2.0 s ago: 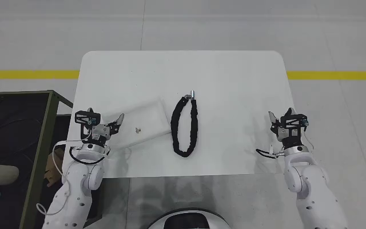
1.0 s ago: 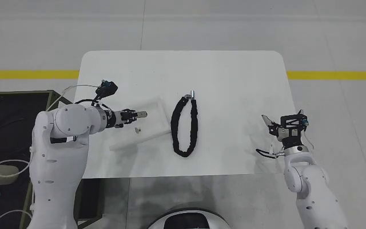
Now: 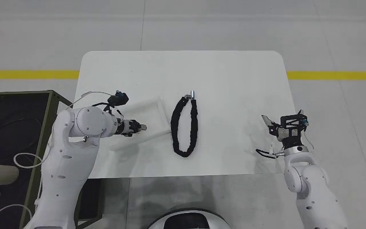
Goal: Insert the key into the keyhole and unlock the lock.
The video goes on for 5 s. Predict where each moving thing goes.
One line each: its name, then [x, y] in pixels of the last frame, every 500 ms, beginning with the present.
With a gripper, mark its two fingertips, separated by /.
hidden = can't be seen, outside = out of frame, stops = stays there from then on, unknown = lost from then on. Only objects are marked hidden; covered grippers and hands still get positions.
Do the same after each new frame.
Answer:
small metal key: [138, 131] [138, 131] [137, 129] [129, 126] [126, 122] [127, 123] [127, 117] [128, 117] [121, 98] [118, 93] [128, 113]
white foam block: [136, 124] [136, 124] [137, 122] [129, 119] [126, 114] [127, 116] [127, 112] [130, 112] stops
robot's left gripper: [130, 129]/[148, 127] [134, 128]/[141, 127] [138, 128]/[138, 128] [128, 124]/[128, 124] [125, 121]/[125, 121] [126, 121]/[126, 121] [125, 112]/[125, 112] [127, 113]/[127, 113] [120, 95]/[120, 95] [116, 91]/[116, 91] [126, 111]/[126, 111]
robot's right gripper: [262, 116]/[299, 111] [262, 116]/[299, 111] [262, 116]/[299, 111] [262, 116]/[299, 111] [262, 116]/[299, 111] [262, 116]/[299, 111] [262, 116]/[299, 111] [262, 116]/[299, 111] [262, 116]/[299, 111] [262, 116]/[299, 111] [217, 109]/[245, 99]

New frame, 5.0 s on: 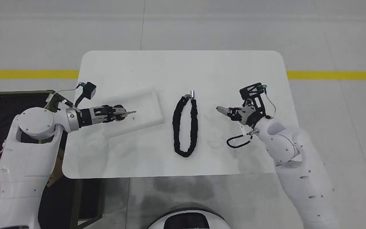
small metal key: [128, 113] [128, 113] [128, 113] [128, 113] [128, 113] [128, 113] [128, 113] [128, 113] [143, 125] [146, 129] [150, 133]
black sleeved chain lock: [185, 124] [185, 124] [185, 124] [186, 123] [187, 121] [192, 113] [193, 109] [197, 121] [183, 137] [180, 145] [178, 150]
robot's left gripper: [126, 111]/[126, 111] [126, 111]/[126, 111] [126, 111]/[126, 111] [126, 111]/[126, 111] [126, 111]/[126, 111] [126, 111]/[126, 111] [126, 111]/[126, 111] [126, 111]/[126, 111] [141, 121]/[141, 121] [145, 127]/[145, 127] [148, 131]/[148, 131]
robot's right gripper: [217, 109]/[245, 99] [191, 111]/[219, 100] [183, 109]/[211, 104] [186, 108]/[203, 102] [194, 102]/[194, 102] [203, 92]/[203, 92] [206, 95]/[206, 95] [204, 100]/[203, 100] [183, 122]/[183, 122] [177, 135]/[177, 135] [175, 137]/[175, 137]

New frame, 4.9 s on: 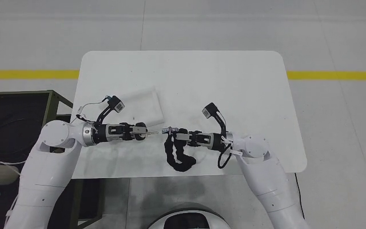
robot's left gripper: [148, 130]/[148, 130] [150, 131]/[150, 131] [151, 131]/[151, 131] [152, 133]/[152, 133] [152, 133]/[152, 133] [144, 129]/[138, 122] [146, 131]/[142, 127] [148, 130]/[148, 130] [149, 132]/[149, 132] [150, 138]/[150, 137] [147, 133]/[147, 133]
robot's right gripper: [175, 137]/[175, 137] [174, 138]/[174, 138] [174, 139]/[174, 140] [172, 141]/[172, 141] [169, 143]/[169, 143] [176, 136]/[176, 136] [175, 136]/[175, 136] [175, 138]/[175, 138] [174, 141]/[174, 141] [173, 141]/[173, 141] [179, 134]/[179, 134]

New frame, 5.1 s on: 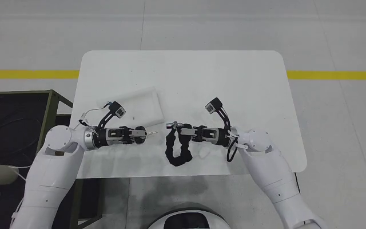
small metal key: [149, 134] [136, 98] [112, 75] [132, 91] [144, 104] [151, 115] [159, 126] [162, 128] [161, 132] [161, 136] [161, 140]
black sleeved chain lock: [178, 144] [178, 145] [180, 141] [183, 141] [185, 142] [185, 143] [186, 144] [185, 145] [188, 147] [188, 150] [186, 154]
robot's left gripper: [147, 134]/[147, 134] [133, 99]/[133, 99] [110, 78]/[110, 78] [127, 83]/[127, 84] [142, 105]/[142, 106] [156, 128]/[156, 129] [157, 129]/[157, 129] [160, 131]/[159, 131] [158, 132]/[158, 132] [159, 139]/[159, 139] [158, 142]/[158, 142]
robot's right gripper: [180, 132]/[180, 132] [180, 132]/[180, 132] [182, 128]/[182, 128] [185, 127]/[185, 127] [186, 128]/[185, 128] [184, 133]/[184, 133] [185, 133]/[185, 134] [184, 135]/[184, 135] [187, 135]/[187, 135] [188, 142]/[187, 142] [185, 146]/[185, 146]

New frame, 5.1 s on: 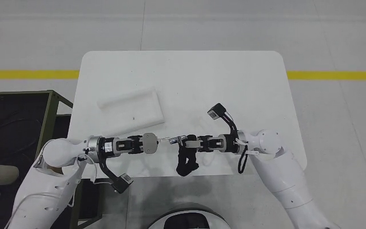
small metal key: [161, 140] [161, 141] [162, 141] [162, 141] [160, 146] [158, 151] stops
black sleeved chain lock: [186, 155] [188, 152] [187, 153] [188, 155] [187, 157] [187, 160] [186, 162] [186, 162] stops
robot's left gripper: [159, 143]/[159, 143] [157, 145]/[157, 145] [160, 145]/[160, 145] [160, 146]/[160, 146] [154, 151]/[154, 151] [153, 157]/[153, 157] [155, 157]/[155, 157] [156, 157]/[156, 157] stops
robot's right gripper: [184, 145]/[184, 145] [186, 142]/[185, 142] [185, 143]/[185, 143] [187, 146]/[186, 146] [190, 149]/[189, 149] [185, 151]/[184, 151] [183, 153]/[183, 153] [183, 153]/[182, 153] [179, 155]/[179, 155] stops

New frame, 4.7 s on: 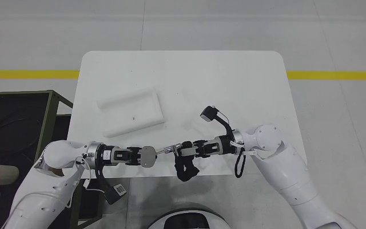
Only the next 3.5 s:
small metal key: [159, 152] [159, 153] [159, 152] [158, 148] [158, 138] [156, 139] stops
black sleeved chain lock: [184, 161] [182, 161] [181, 163] [181, 160] [182, 151] [180, 153] stops
robot's left gripper: [157, 158]/[157, 158] [158, 158]/[158, 158] [158, 158]/[158, 158] [154, 152]/[157, 153] [144, 136]/[148, 140] [149, 140]/[152, 143] stops
robot's right gripper: [180, 154]/[180, 154] [179, 155]/[179, 155] [178, 156]/[178, 156] [177, 156]/[177, 155] [182, 142]/[182, 142] [179, 144]/[179, 144] [175, 146]/[175, 146] [176, 147]/[176, 147]

